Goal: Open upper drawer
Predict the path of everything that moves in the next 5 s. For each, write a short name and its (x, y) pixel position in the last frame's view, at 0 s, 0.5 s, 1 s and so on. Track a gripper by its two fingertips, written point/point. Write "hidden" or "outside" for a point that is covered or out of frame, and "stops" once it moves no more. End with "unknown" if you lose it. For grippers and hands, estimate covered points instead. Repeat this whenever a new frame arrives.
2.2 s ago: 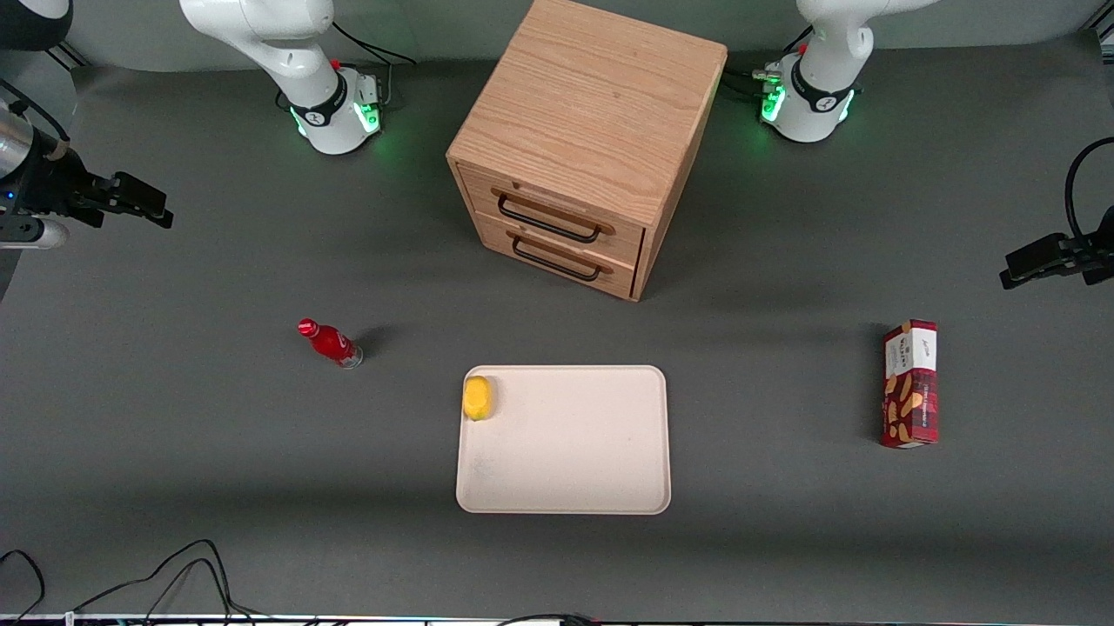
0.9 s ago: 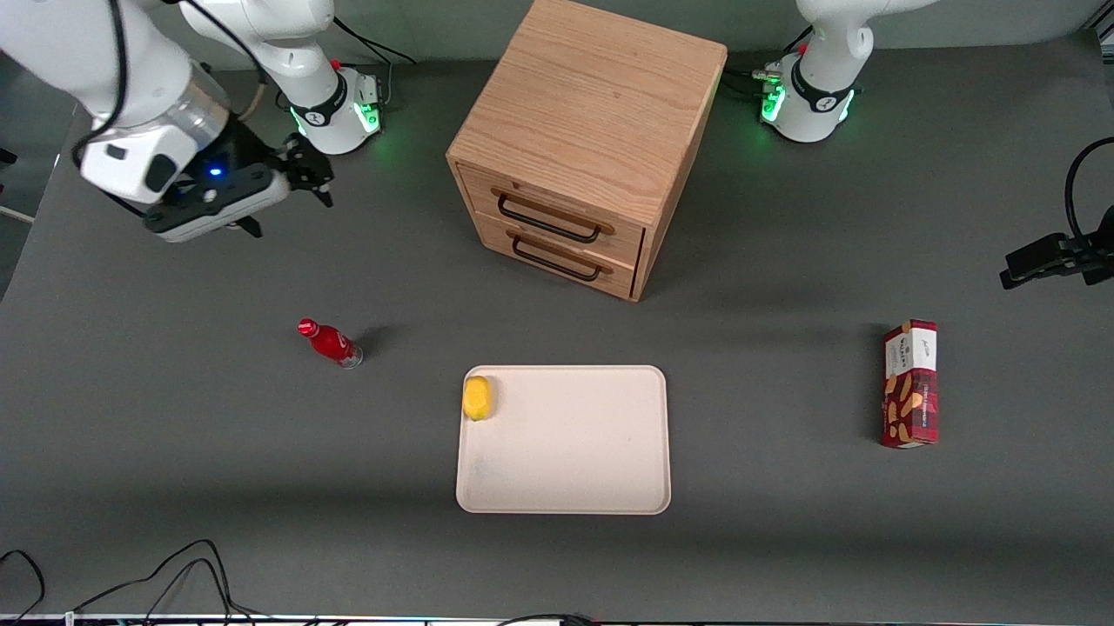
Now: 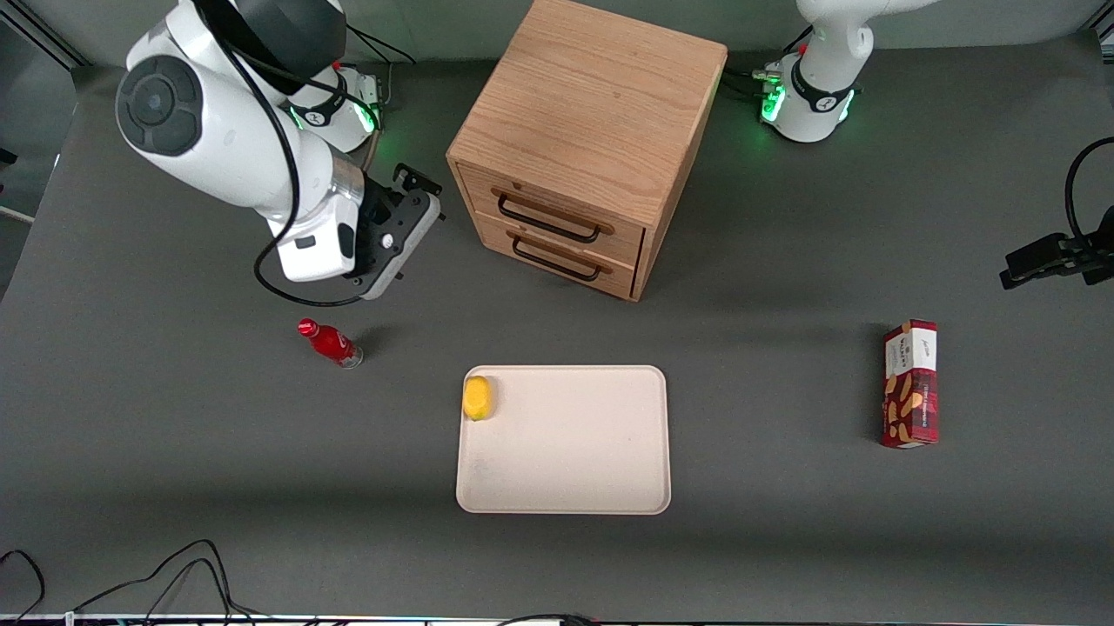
gripper: (399, 270)/(438, 217) (444, 275)/(477, 220) (483, 278)/(509, 224) (508, 281)/(532, 228) (520, 279)/(544, 228) (524, 272)/(547, 222) (527, 272)/(550, 223) (525, 276)/(549, 227) (528, 282)/(552, 234) (523, 291)/(548, 244) (520, 296)/(545, 250)

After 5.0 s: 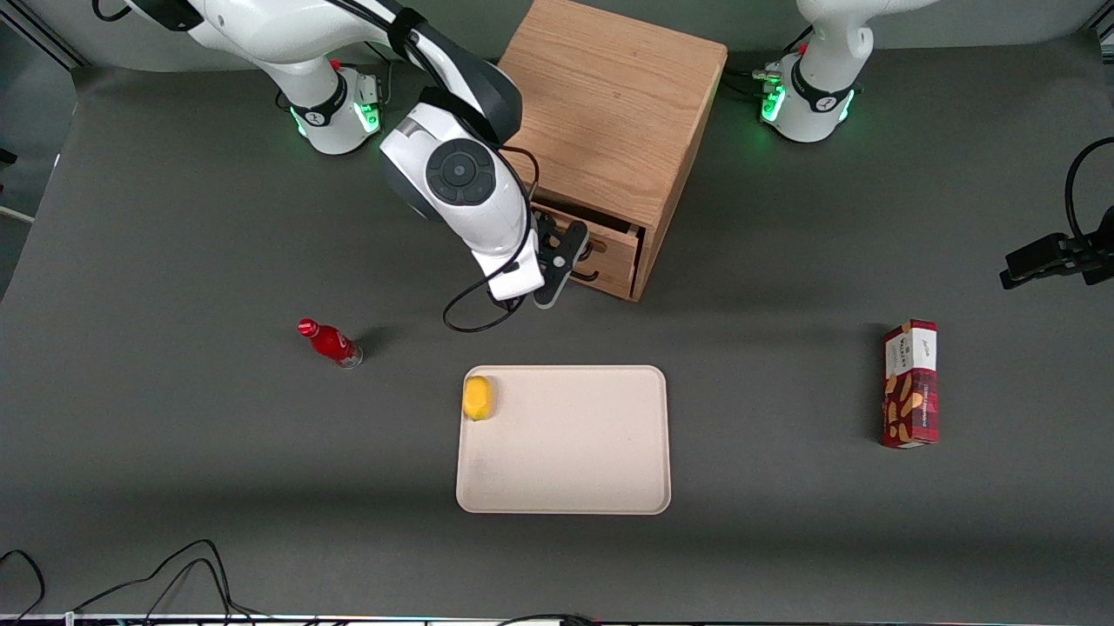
wooden upper drawer with black handle: (578, 165) (571, 180) (565, 194) (558, 209) (553, 219) (548, 230) (540, 242) (532, 253) (525, 264) (521, 270) (519, 273)
gripper: (520, 296)/(545, 249) (515, 305)/(542, 258) (504, 325)/(532, 278) (491, 346)/(522, 300) (483, 358)/(516, 312) (475, 372)/(508, 327) (465, 384)/(500, 339) (456, 395)/(492, 350) (447, 404)/(485, 359) (439, 414)/(478, 368) (437, 415)/(475, 369)

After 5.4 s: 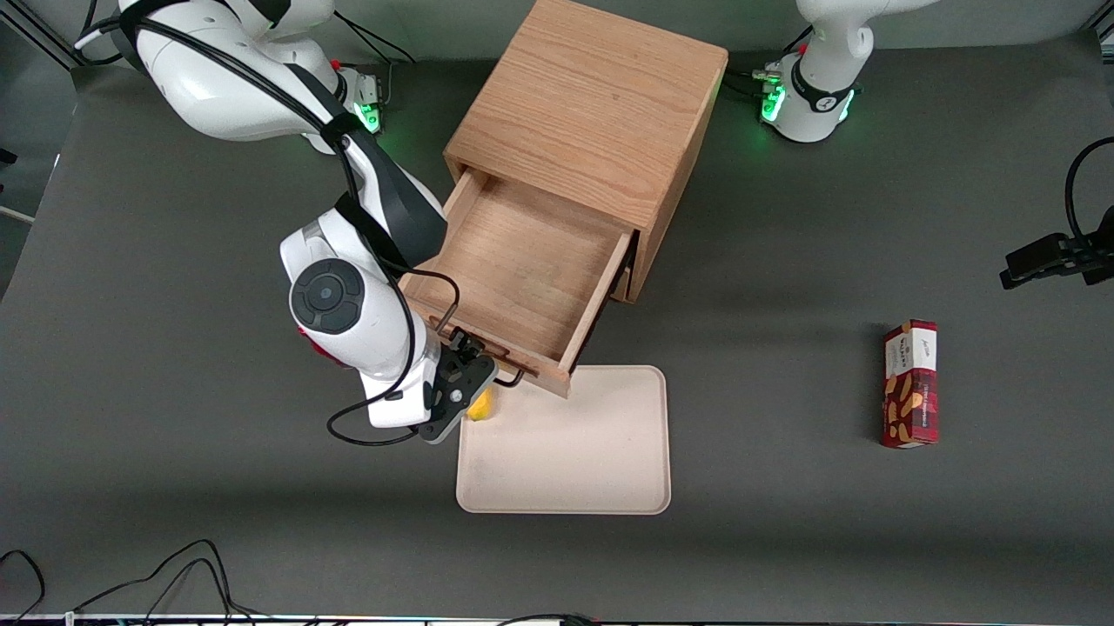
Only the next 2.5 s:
gripper: (436, 414)/(474, 369) (442, 399)/(480, 354) (425, 385)/(465, 339) (356, 362)/(403, 312) (279, 314)/(335, 267) (166, 259)/(233, 230)

